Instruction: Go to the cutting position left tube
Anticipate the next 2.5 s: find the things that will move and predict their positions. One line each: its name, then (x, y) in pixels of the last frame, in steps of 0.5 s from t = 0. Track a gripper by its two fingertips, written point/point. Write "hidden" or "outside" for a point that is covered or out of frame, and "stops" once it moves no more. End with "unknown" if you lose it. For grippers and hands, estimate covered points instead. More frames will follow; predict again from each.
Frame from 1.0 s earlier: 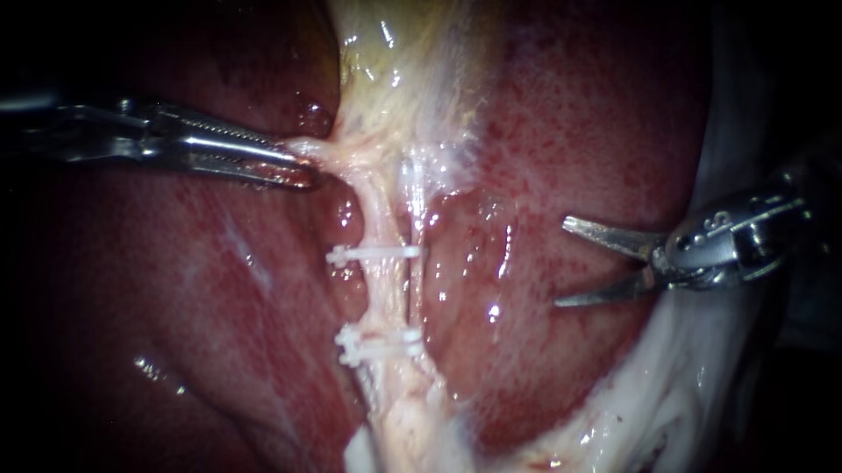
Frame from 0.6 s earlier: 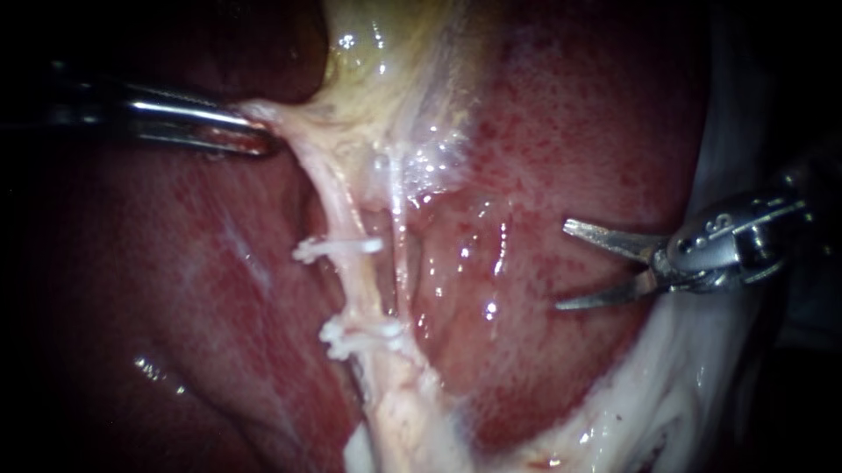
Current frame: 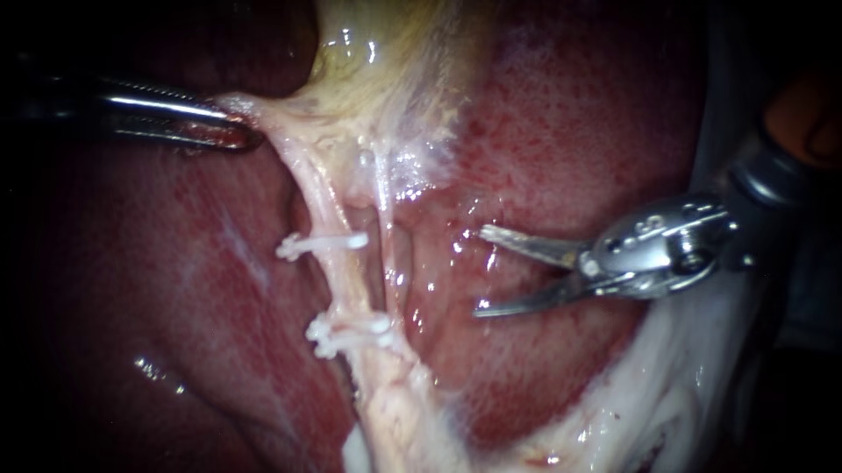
right gripper: (482, 231)/(474, 314) (374, 239)/(367, 315) (366, 260)/(364, 327) (357, 266)/(349, 328) (305, 279)/(315, 337) (262, 270)/(277, 328)

